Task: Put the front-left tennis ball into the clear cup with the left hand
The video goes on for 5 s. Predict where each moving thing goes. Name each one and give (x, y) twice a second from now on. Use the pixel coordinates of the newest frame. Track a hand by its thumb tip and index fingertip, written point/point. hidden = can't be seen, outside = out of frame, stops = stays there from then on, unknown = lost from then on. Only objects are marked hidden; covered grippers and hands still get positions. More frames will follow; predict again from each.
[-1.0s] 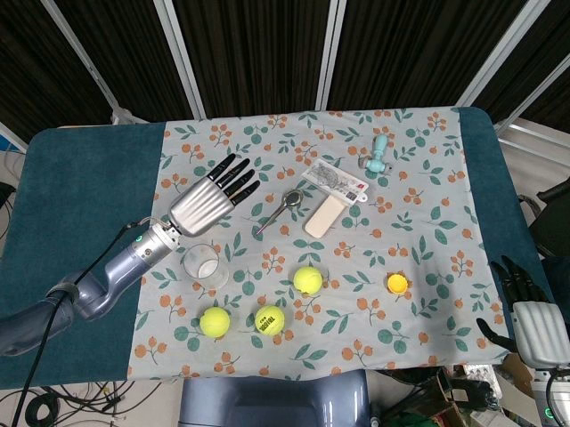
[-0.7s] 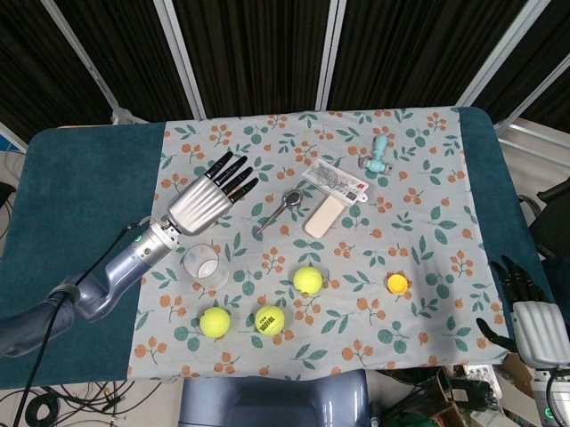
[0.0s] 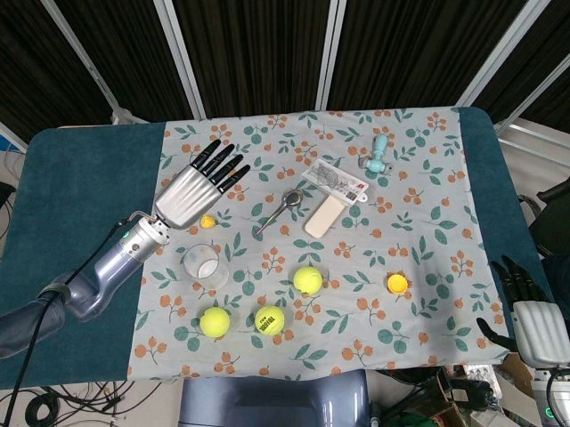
yellow tennis ball: (215, 322) (215, 322) (215, 322) (215, 322) (215, 322) (215, 322) (212, 322) (205, 320) (177, 306) (172, 262) (191, 248)
left robot hand: (208, 204)/(249, 166) (187, 215)/(207, 165) (145, 294)/(157, 231) (151, 340)/(173, 283) (177, 352)/(205, 300) (199, 351)/(229, 307) (209, 345)/(233, 311) (208, 337)/(221, 313) (183, 326)/(193, 297) (179, 280)/(189, 253) (198, 266)/(208, 239)

